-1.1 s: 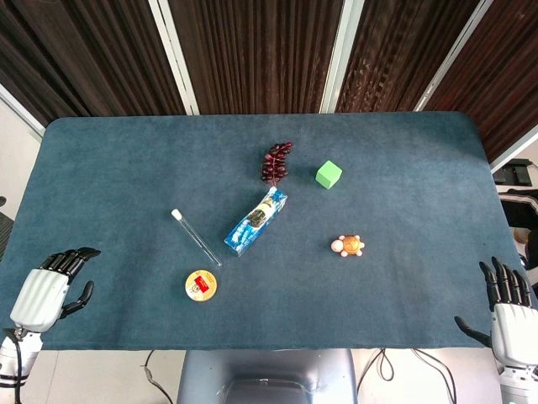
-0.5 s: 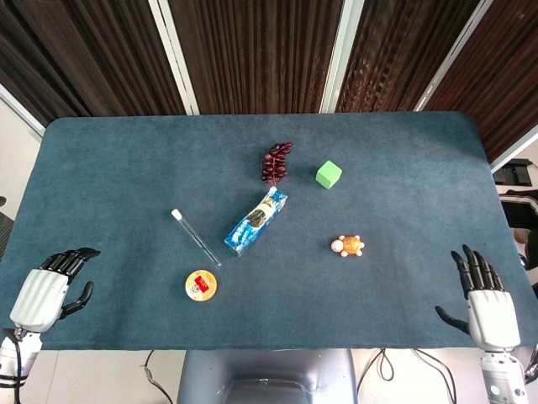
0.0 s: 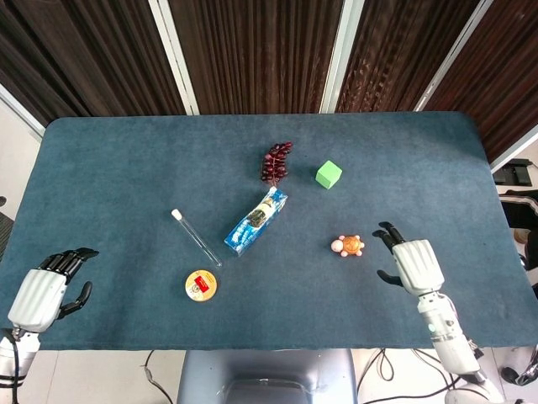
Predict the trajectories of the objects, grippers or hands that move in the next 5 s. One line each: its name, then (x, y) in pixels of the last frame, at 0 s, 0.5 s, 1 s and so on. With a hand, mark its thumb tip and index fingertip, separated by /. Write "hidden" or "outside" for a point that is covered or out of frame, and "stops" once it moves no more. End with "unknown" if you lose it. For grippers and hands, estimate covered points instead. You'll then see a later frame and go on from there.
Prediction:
orange and pink toy turtle: (348, 246) (348, 246) (348, 246) (349, 245) (351, 245) (352, 243) (351, 237) (351, 236) (352, 235) (351, 237) (347, 242)
right robot hand: (377, 271)/(373, 234) (364, 245)/(363, 225) (355, 253)/(353, 231) (351, 252)/(353, 238) (348, 252)/(355, 246) (350, 255)/(355, 235) (354, 257)/(352, 212) (353, 249)/(352, 225) (355, 242)/(353, 229) (354, 244)/(352, 225) (369, 260)/(369, 225)

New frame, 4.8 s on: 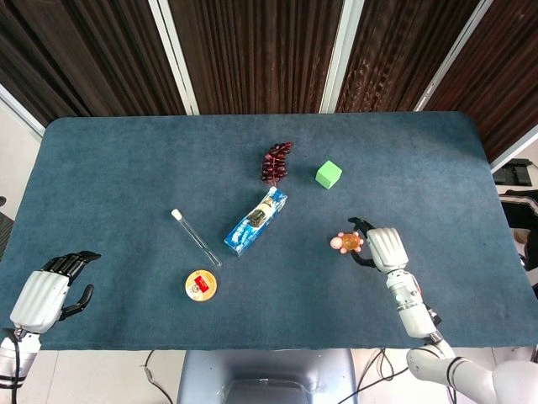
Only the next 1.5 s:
right robot hand: (351, 251)/(349, 221) (396, 273)/(400, 231) (440, 298)/(456, 247) (467, 315)/(493, 263)

